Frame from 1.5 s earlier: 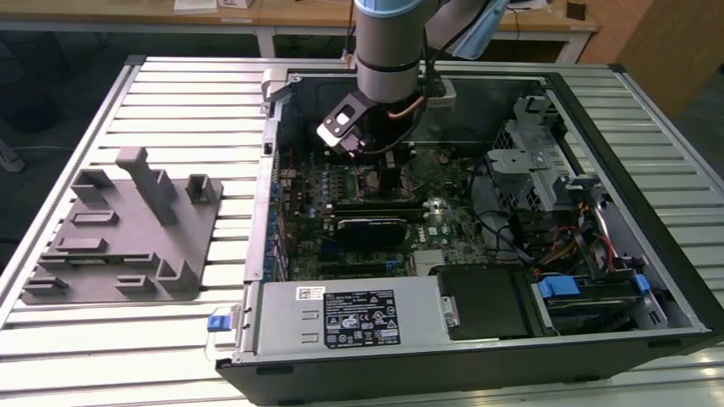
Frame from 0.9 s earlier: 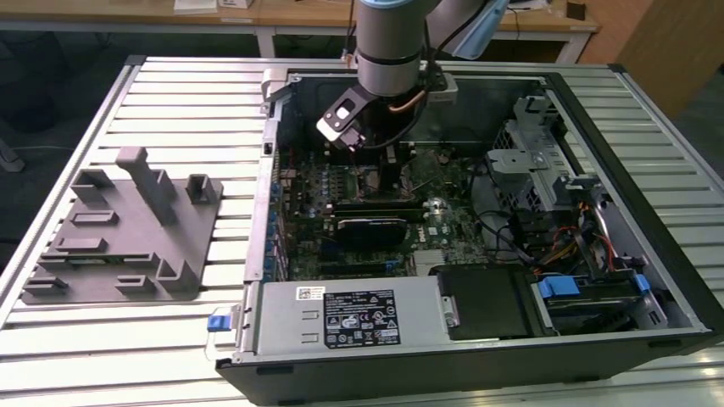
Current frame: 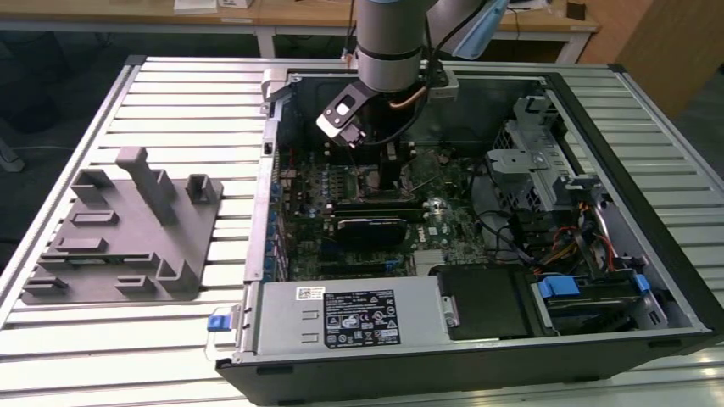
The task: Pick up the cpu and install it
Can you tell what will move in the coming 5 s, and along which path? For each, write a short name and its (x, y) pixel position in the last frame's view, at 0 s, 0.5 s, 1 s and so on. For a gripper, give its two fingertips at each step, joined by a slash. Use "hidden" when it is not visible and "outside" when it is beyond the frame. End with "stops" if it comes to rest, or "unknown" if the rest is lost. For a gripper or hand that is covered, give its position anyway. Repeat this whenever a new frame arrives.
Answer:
gripper: (385, 188)/(381, 165) (385, 187)/(382, 167) (384, 183)/(382, 172) (383, 178)/(383, 177) stops

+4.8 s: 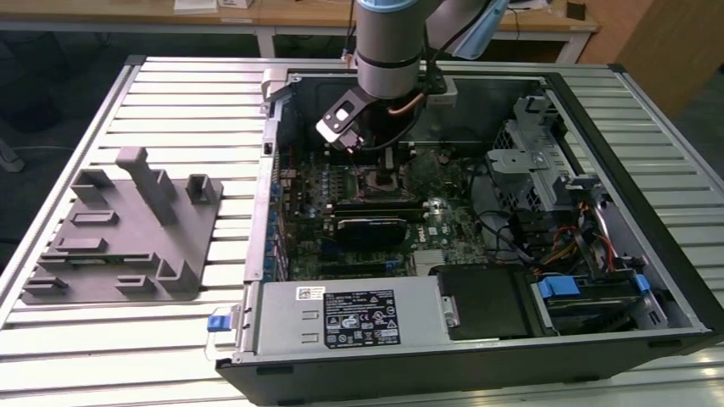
gripper: (383, 182)/(383, 181) (382, 182)/(382, 182) (382, 182)/(382, 182) (383, 182)/(383, 182) (383, 180)/(383, 179) (384, 175)/(383, 175) (384, 169)/(384, 169) (385, 164)/(385, 163) (386, 158)/(386, 157) stops

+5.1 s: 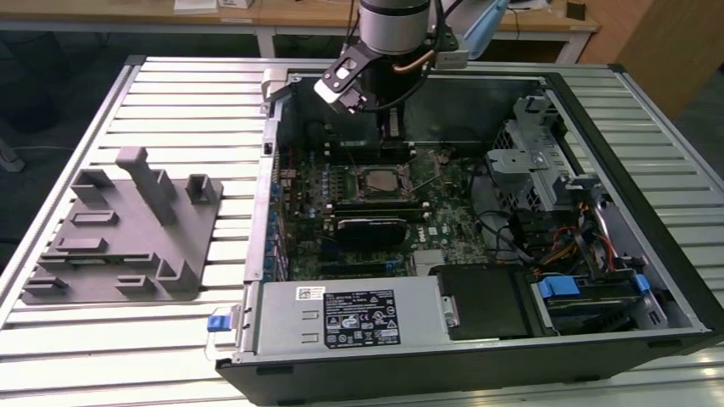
gripper: (386, 156)/(386, 156) (389, 156)/(389, 156) (392, 156)/(392, 156) (395, 156)/(395, 156) (399, 156)/(399, 156) (405, 156)/(405, 156) (411, 156)/(411, 155) (416, 156)/(416, 155) (422, 155)/(422, 155) (428, 155)/(428, 155) (434, 155)/(434, 155)

